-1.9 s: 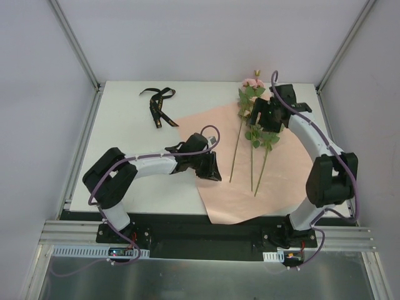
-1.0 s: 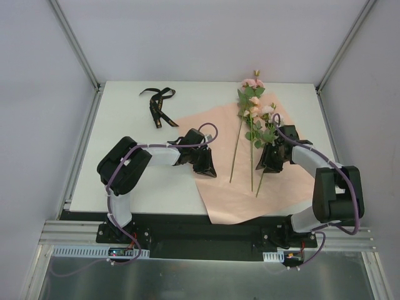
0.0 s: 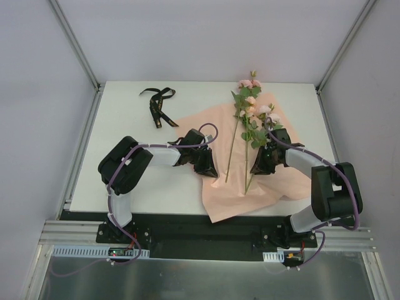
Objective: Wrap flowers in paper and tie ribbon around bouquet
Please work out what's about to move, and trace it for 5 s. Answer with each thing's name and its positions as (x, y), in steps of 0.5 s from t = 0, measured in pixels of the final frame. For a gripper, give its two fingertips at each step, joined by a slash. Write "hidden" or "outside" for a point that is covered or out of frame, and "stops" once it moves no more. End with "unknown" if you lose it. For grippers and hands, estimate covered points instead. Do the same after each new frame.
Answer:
robot's right gripper: (251, 172)/(254, 173) (248, 170)/(256, 173) (249, 169)/(255, 171) (244, 171)/(248, 172) (241, 171)/(241, 172) (232, 168)/(235, 169) (250, 165)/(256, 168) (251, 168)/(253, 169) (246, 168)/(246, 168) (247, 163)/(251, 165) (244, 162)/(248, 164)

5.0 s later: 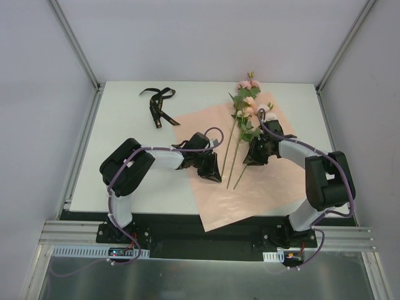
pink wrapping paper: (243, 155) (243, 155) (243, 155) (241, 153) (241, 152) (241, 152) (241, 152) (241, 152) (242, 151) (242, 148) (243, 146)
long pink rose stem: (239, 109) (239, 109) (237, 109) (232, 107) stops
pale pink rose stem: (259, 134) (259, 133) (257, 132) (253, 127) stops
robot's left gripper: (220, 180)/(222, 180) (219, 180)/(223, 180) (214, 181)/(214, 181) (218, 172)/(218, 172) (208, 177)/(212, 177) (212, 174)/(212, 174) (220, 176)/(220, 176) (201, 175)/(204, 175) (189, 182)/(192, 181) (189, 181)/(192, 181) (211, 156)/(212, 156)
robot's right gripper: (244, 162)/(247, 164) (249, 157)/(256, 159) (269, 173)/(276, 177) (269, 161)/(276, 166) (244, 173)/(259, 172) (224, 215)/(238, 204) (217, 224)/(229, 209) (203, 225)/(215, 209) (213, 220)/(223, 208) (221, 209)/(223, 207) (225, 196)/(225, 196)

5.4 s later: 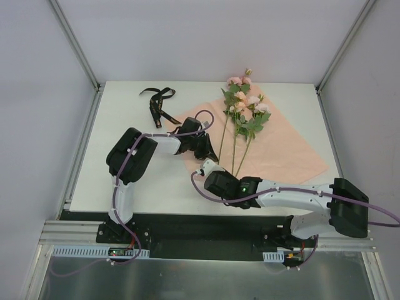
robot's left gripper: (218, 159)/(218, 159) (207, 152)/(208, 151) (204, 162)/(205, 162) (199, 156)/(202, 154) (201, 154)/(201, 154) (203, 162)/(204, 161) (199, 165)/(200, 164) (201, 171)/(201, 171) stops
robot's right gripper: (228, 181)/(228, 181) (228, 168)/(228, 168) (223, 158)/(223, 158) (223, 154)/(223, 154) (223, 154)/(223, 154) (223, 154)/(223, 154) (219, 157)/(219, 153) (216, 153)/(232, 140) (239, 159)/(256, 155) (238, 160)/(245, 159) (236, 157)/(236, 157)

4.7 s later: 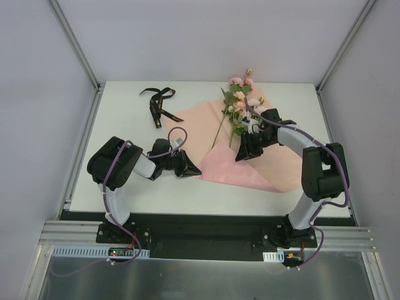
robot's left gripper: (201, 172)/(201, 172) (200, 171)/(202, 169) (207, 166)/(208, 165) (205, 171)/(206, 171) (202, 173)/(203, 172) (200, 175)/(201, 175) (200, 175)/(200, 175) (200, 175)/(200, 175) (199, 175)/(199, 175) (199, 175)/(199, 175) (206, 172)/(207, 171)
robot's right gripper: (236, 160)/(240, 160) (235, 153)/(235, 153) (235, 152)/(235, 152) (232, 146)/(240, 146) (203, 138)/(206, 137) (210, 145)/(211, 144) (217, 147)/(218, 146) (220, 144)/(227, 142) (241, 153)/(255, 150) (244, 167)/(245, 167) (242, 160)/(242, 160)

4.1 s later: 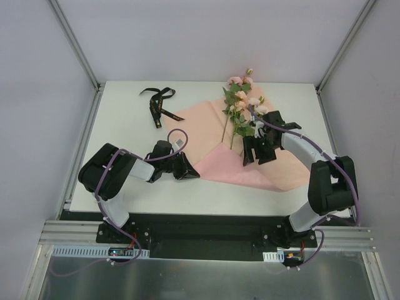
robot's left gripper: (199, 175)/(199, 175) (199, 175)/(199, 175) (207, 170)/(209, 169) (208, 172)/(208, 172) (208, 172)/(208, 172) (208, 172)/(208, 172) (208, 172)/(208, 172) (208, 172)/(208, 172) (206, 172)/(206, 172) (200, 175)/(204, 173) (185, 181)/(190, 177)
robot's right gripper: (244, 164)/(258, 163) (243, 165)/(243, 165) (242, 161)/(242, 161) (242, 161)/(249, 161) (240, 168)/(243, 169) (256, 177)/(257, 178) (271, 185)/(271, 185) (267, 169)/(273, 172) (210, 161)/(210, 161) (209, 165)/(209, 165) (209, 166)/(209, 166)

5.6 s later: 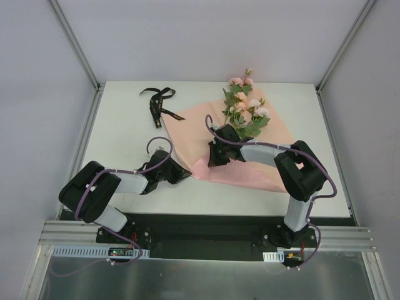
pink wrapping paper: (241, 144) (247, 144) (251, 144) (254, 144) (257, 145) (262, 146) stops
robot's left gripper: (189, 173)/(190, 173) (193, 169)/(193, 169) (200, 166)/(200, 166) (208, 165)/(208, 165) (221, 171)/(221, 171) (235, 179)/(235, 179) (235, 183)/(236, 184) (235, 182)/(241, 185) (232, 182)/(237, 184) (223, 181)/(223, 181) (224, 181)/(224, 181)
robot's right gripper: (209, 166)/(209, 166) (209, 166)/(209, 166) (209, 166)/(209, 166) (226, 159)/(226, 159) (247, 182)/(247, 182) (247, 178)/(247, 178) (250, 176)/(250, 176) (243, 174)/(245, 175) (243, 178)/(243, 178) (244, 178)/(244, 178) (233, 178)/(233, 178)

